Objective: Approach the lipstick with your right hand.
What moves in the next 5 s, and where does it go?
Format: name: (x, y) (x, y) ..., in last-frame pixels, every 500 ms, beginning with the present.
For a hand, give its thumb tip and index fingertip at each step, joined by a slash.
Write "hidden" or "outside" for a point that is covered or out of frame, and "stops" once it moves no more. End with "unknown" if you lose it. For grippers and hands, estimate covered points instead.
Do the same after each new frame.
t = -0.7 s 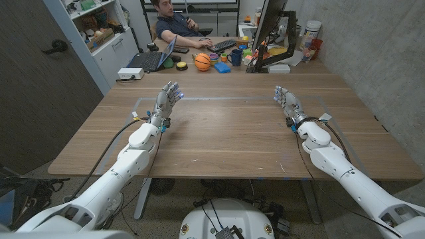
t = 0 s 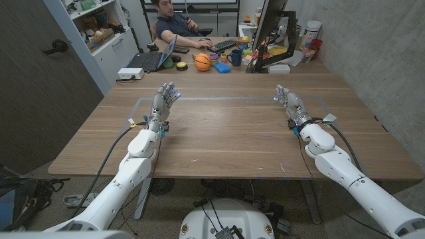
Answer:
right robot hand: (278, 100)/(279, 86) (282, 89)/(284, 75) (287, 77)/(289, 64) (295, 66)/(296, 57) (301, 59)/(303, 55) (302, 62)/(304, 56) (306, 68)/(313, 58) (308, 74)/(318, 61) (307, 81)/(317, 69) (305, 89)/(316, 76) (304, 97)/(314, 83)

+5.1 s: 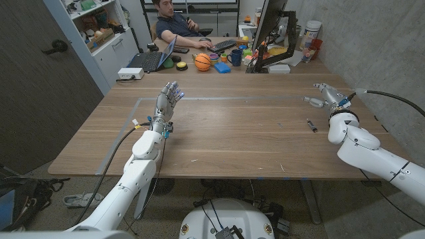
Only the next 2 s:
right robot hand: (303, 98)/(314, 85) (301, 102)/(312, 90) (301, 105)/(310, 94) (301, 108)/(308, 98) (301, 110)/(307, 102)

